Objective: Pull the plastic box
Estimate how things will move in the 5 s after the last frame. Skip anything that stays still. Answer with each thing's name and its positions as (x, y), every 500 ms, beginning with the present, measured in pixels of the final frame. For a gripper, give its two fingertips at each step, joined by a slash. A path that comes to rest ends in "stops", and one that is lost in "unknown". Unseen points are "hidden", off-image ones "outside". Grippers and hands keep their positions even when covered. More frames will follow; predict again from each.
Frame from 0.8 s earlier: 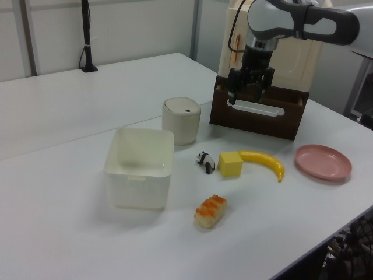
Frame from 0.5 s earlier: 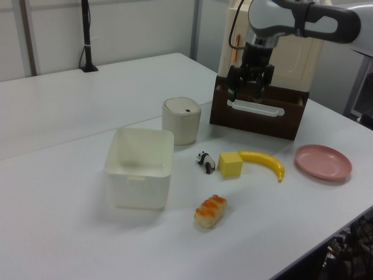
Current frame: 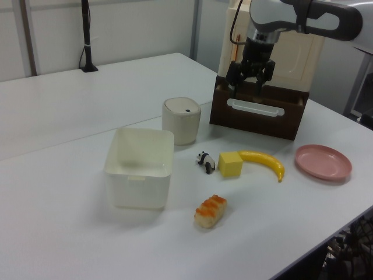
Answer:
white plastic box: (140, 167) (140, 167) (140, 167) (140, 167) (140, 167) (140, 167) (140, 167) (140, 167) (140, 167) (142, 168) (152, 169)
gripper: (256, 94)/(233, 97) (258, 85)/(235, 88) (255, 89)/(232, 91) (251, 93)/(229, 95) (222, 98)/(204, 105) (186, 117)/(179, 130) (164, 128)/(160, 145) (160, 140)/(157, 157) (162, 140)/(159, 158) (168, 151)/(166, 169) (182, 149)/(181, 167)

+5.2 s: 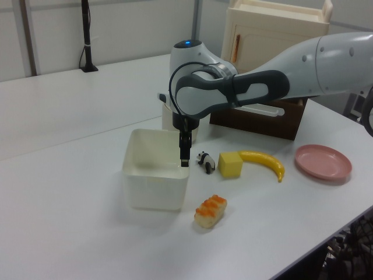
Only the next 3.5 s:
white plastic box: (157, 169) (167, 170) (171, 171) stops
gripper: (186, 148)/(185, 166) (197, 146)/(198, 163) (209, 138)/(209, 156) (241, 106)/(224, 118) (268, 96)/(244, 99) (266, 100)/(241, 103) (255, 108)/(231, 111) (251, 107)/(227, 110)

